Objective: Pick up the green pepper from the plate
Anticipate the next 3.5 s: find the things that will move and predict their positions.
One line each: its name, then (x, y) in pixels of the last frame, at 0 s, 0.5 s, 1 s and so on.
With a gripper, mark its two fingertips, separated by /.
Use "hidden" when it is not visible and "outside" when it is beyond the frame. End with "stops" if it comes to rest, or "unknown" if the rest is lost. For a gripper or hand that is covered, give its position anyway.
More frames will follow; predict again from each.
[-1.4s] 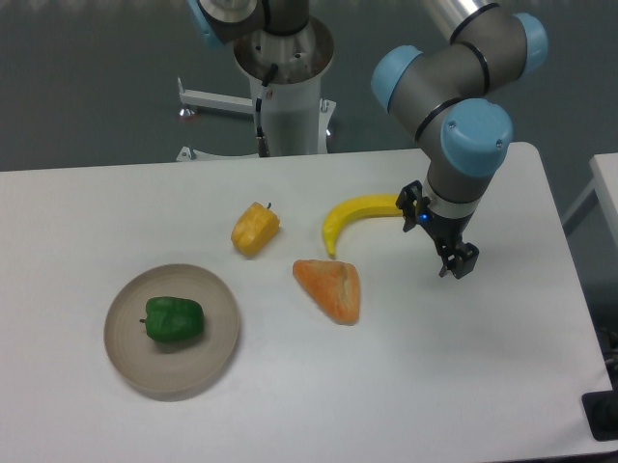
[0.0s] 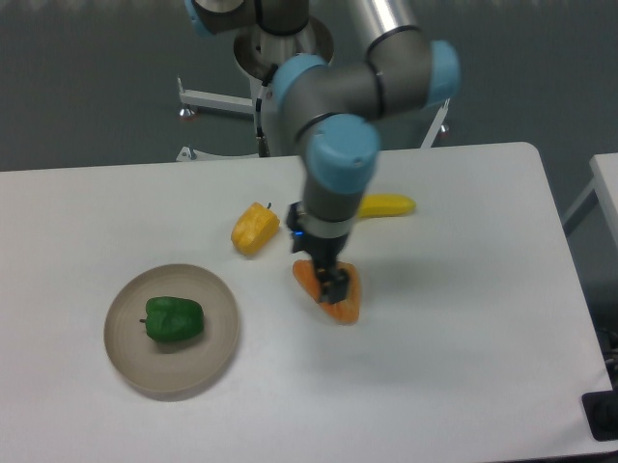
green bell pepper: (174, 319) (174, 319) (174, 319) (176, 311) (179, 301) (241, 274) (345, 248) (412, 235)
black two-finger gripper: (334, 295)/(311, 241) (230, 315)/(220, 259) (175, 335)/(175, 290) (167, 332)/(170, 292) (170, 322)/(173, 285) (242, 294)/(231, 260) (365, 264)/(333, 234) (441, 251)/(399, 224)

